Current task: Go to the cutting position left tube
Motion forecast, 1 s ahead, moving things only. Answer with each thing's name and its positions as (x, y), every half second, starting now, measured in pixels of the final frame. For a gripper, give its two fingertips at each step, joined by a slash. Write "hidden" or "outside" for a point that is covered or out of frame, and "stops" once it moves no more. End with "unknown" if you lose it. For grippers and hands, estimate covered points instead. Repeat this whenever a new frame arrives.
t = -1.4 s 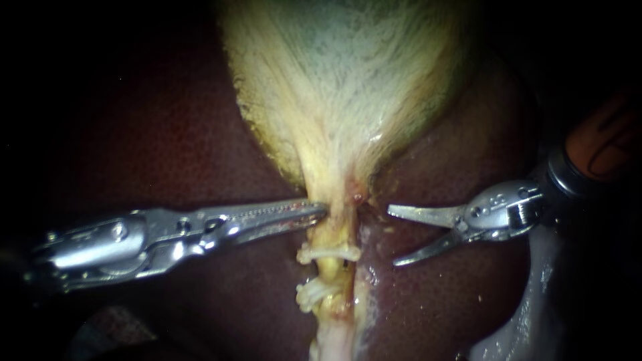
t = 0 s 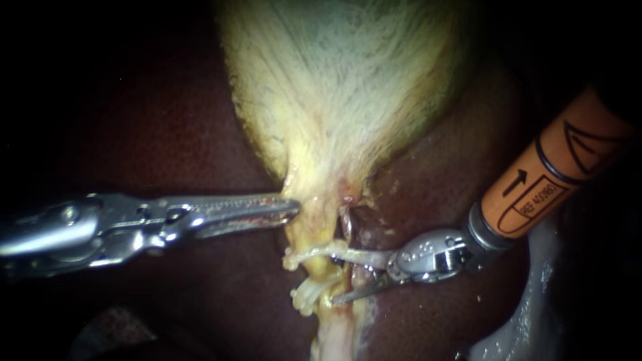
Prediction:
white surgical clip: (315, 254) (306, 259) (301, 261)
pair of white surgical clips: (315, 293) (303, 299) (301, 302)
right gripper: (325, 253)/(332, 303) (289, 271)/(297, 320) (266, 271)/(272, 319)

